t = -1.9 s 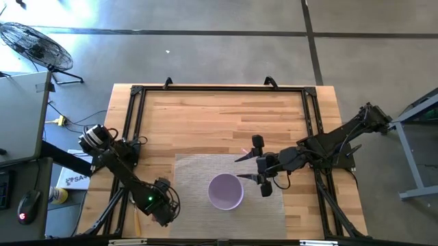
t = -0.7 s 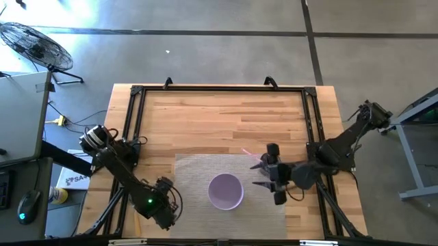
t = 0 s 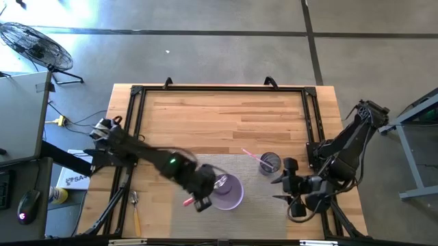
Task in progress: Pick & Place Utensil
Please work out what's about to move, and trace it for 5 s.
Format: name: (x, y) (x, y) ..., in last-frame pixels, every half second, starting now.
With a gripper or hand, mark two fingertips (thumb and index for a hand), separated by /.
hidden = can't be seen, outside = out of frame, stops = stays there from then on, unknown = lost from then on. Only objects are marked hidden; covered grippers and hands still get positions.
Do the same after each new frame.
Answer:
yellow-handled spoon: (136, 213) (136, 213) (136, 213) (136, 213) (136, 213) (136, 213) hidden (136, 213) (136, 213) (140, 210) (146, 205)
robot's left gripper: (205, 191)/(206, 193) (211, 190)/(212, 192) (215, 188)/(215, 190) (218, 190)/(218, 194) (217, 190)/(218, 194) (187, 212)/(188, 217) (158, 223)/(160, 227) (140, 223)/(142, 228) (131, 216)/(132, 221) (133, 213)/(133, 218) (144, 210)/(144, 215)

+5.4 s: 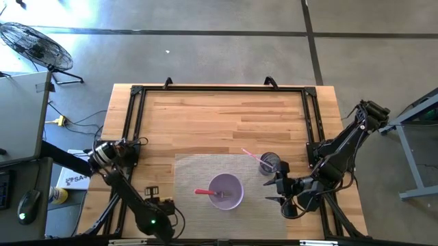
yellow-handled spoon: (152, 201) hidden hidden hidden hidden hidden (197, 209) (211, 203) (235, 193) stops
robot's left gripper: (155, 204)/(155, 209) (151, 199)/(153, 203) (150, 196)/(152, 205) (153, 197)/(154, 204) (155, 201)/(155, 203) (160, 204)/(160, 206) (181, 211)/(181, 213) (229, 198)/(228, 201) (237, 193)/(236, 195) (238, 193)/(237, 196) (235, 186)/(234, 193)

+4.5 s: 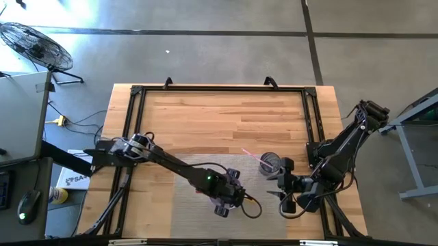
robot's left gripper: (238, 193)/(237, 196) (235, 186)/(234, 193) (219, 166)/(218, 173) (210, 158)/(210, 164) (200, 152)/(200, 158) (187, 126)/(189, 131) (188, 132)/(189, 137) (178, 131)/(179, 136) (166, 132)/(166, 138) (168, 138)/(168, 143) (172, 143)/(172, 148)
robot's right gripper: (267, 192)/(267, 181) (267, 192)/(267, 181) (267, 191)/(267, 180) (261, 180)/(261, 172) (257, 185)/(257, 185) (278, 167)/(278, 167) (296, 149)/(296, 149) (296, 141)/(296, 141) (282, 148)/(282, 148) (278, 149)/(278, 149) (274, 152)/(274, 152)

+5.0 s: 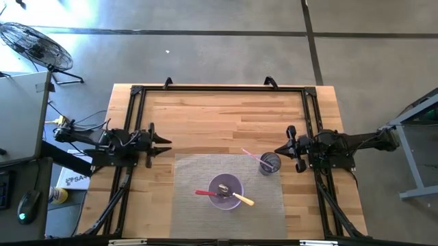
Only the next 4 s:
human hand: outside outside outside outside outside outside (33, 216)/(18, 206) (38, 211)/(24, 198) (39, 211)/(25, 198)
robot's left gripper: (172, 143)/(172, 148) (172, 143)/(172, 148) (172, 143)/(172, 148) (172, 143)/(172, 148) (171, 154)/(169, 159) (169, 159)/(166, 164) stops

